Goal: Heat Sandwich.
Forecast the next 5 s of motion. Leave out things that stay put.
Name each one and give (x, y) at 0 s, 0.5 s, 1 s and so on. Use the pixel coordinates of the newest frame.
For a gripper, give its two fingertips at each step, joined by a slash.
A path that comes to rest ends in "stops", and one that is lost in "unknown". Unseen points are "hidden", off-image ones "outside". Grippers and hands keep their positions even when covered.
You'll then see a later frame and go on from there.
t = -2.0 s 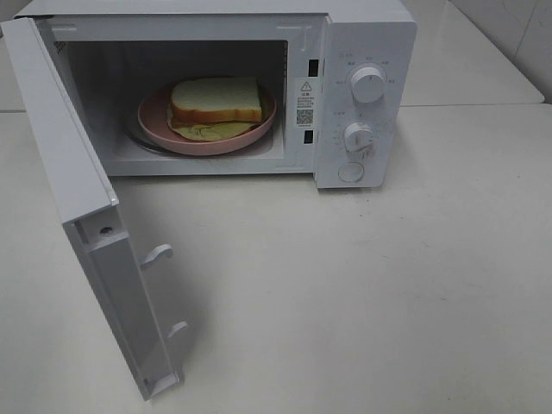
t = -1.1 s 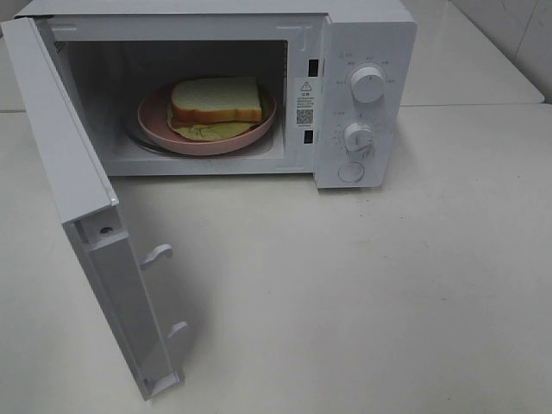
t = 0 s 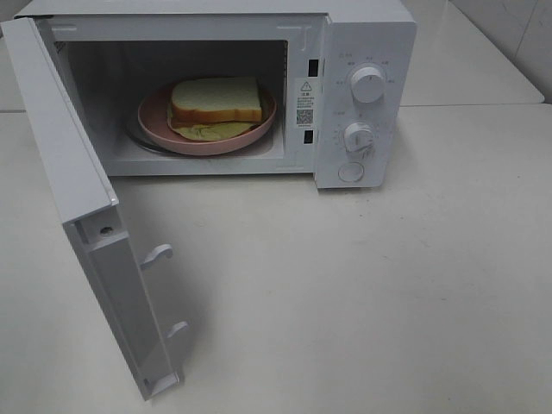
white microwave door: (91, 195) (91, 195) (91, 195) (91, 195) (91, 195) (120, 174) (169, 140) (175, 120) (176, 112) (177, 108) (178, 105)
left gripper: outside outside outside outside (2, 135)/(7, 145) (44, 128)/(50, 138) (115, 116)/(121, 127) (188, 96)/(195, 106) (249, 66)/(256, 73) (272, 66)/(279, 73) (288, 70)/(295, 76)

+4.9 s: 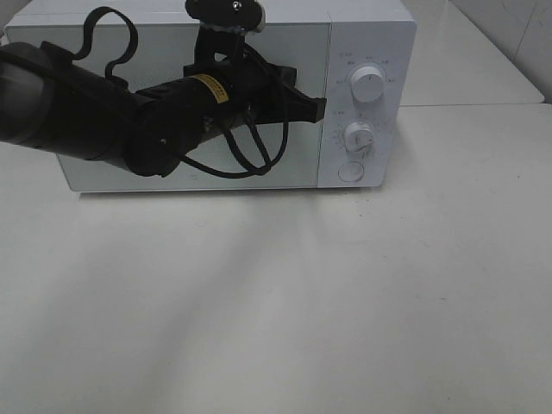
left gripper: (288, 70)/(295, 76) (289, 71)/(296, 77) (289, 72)/(296, 78) (271, 97)/(278, 103) (229, 151)/(236, 158) (187, 205)/(195, 213) outside outside outside outside outside

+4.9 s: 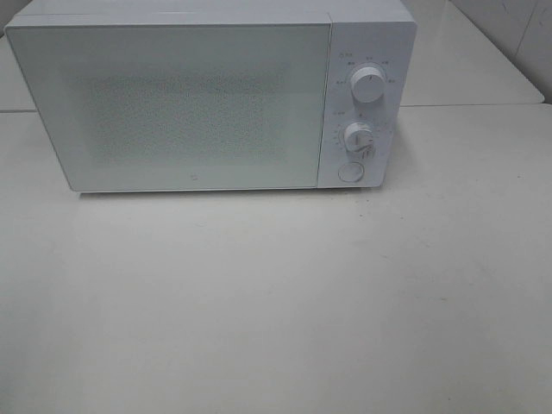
right gripper: outside outside outside outside outside outside outside outside outside (509, 111)/(514, 97) (471, 118)/(479, 106)

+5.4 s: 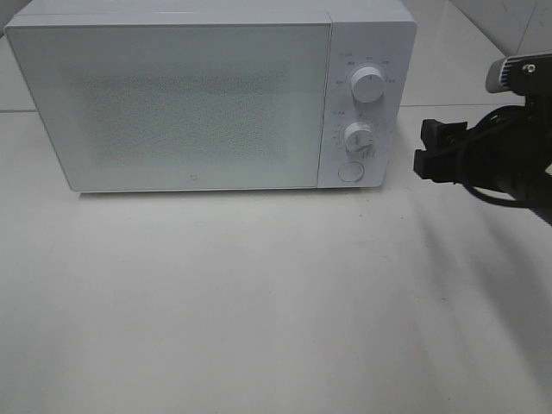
right gripper: (423, 132)/(433, 123) (370, 141)/(414, 143) (347, 140)/(403, 142) (329, 140)/(392, 141) (329, 140)/(386, 140) (339, 138)/(377, 140) (343, 136)/(373, 140) (346, 131)/(370, 145) (353, 125)/(364, 150) (360, 123)/(357, 152) (363, 122)/(354, 152)

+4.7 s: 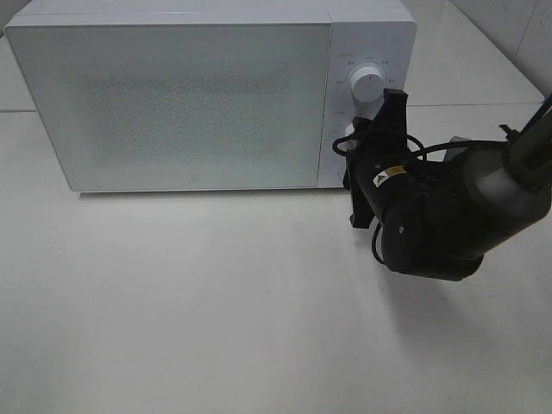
right gripper: (362, 122)/(354, 152) (363, 122)/(354, 152) (364, 122)/(353, 152) (360, 118)/(343, 172) (356, 111)/(338, 187) (363, 120)/(350, 189) (357, 138)/(360, 202) (344, 180)/(381, 232) (343, 248)/(379, 263) (392, 306)/(412, 311) (470, 353)/(485, 373)

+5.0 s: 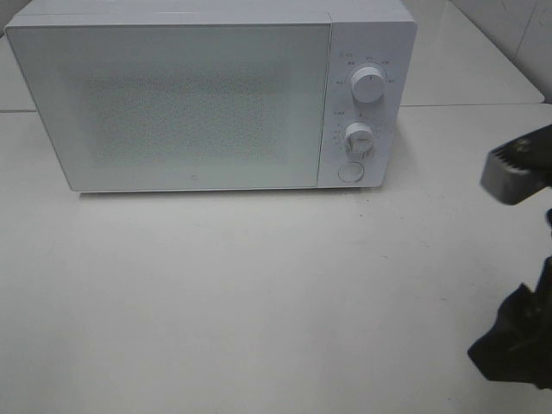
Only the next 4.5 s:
right gripper: (470, 353)/(485, 373) outside outside outside outside outside outside outside outside (494, 99)/(499, 84)

